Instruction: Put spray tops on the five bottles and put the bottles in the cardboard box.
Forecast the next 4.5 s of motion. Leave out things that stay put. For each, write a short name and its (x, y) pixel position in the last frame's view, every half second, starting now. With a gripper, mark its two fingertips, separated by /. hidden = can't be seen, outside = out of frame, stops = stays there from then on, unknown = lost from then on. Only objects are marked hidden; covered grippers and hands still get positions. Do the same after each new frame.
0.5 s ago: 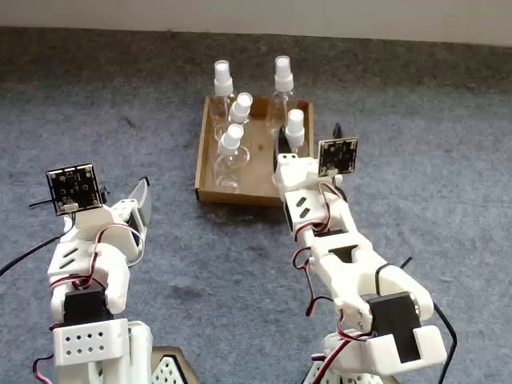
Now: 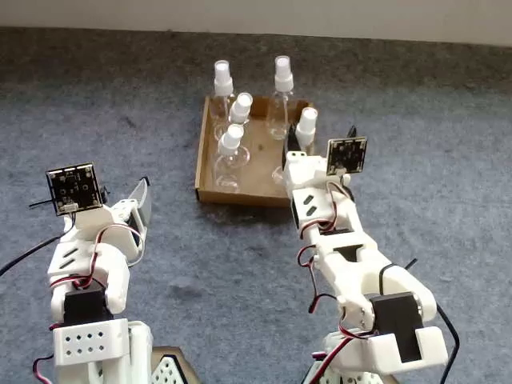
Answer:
clear spray bottle: (295, 149) (296, 152) (296, 156) (289, 161) (287, 162) (291, 162) stops
left gripper: (104, 187)/(146, 177) (104, 187)/(146, 177) (104, 187)/(146, 177) (104, 187)/(146, 177) (104, 187)/(146, 177) (103, 187)/(145, 176) (101, 196)/(146, 186) (101, 217)/(146, 209) (102, 253)/(144, 247) (102, 274)/(142, 270)
right gripper: (290, 123)/(354, 126) (292, 114)/(356, 118) (293, 106)/(359, 110) (293, 80)/(346, 89) (293, 58)/(308, 58) (312, 95)/(320, 95) (316, 158)/(324, 158) (316, 211)/(323, 211) (319, 248)/(325, 247) (320, 270)/(326, 269)

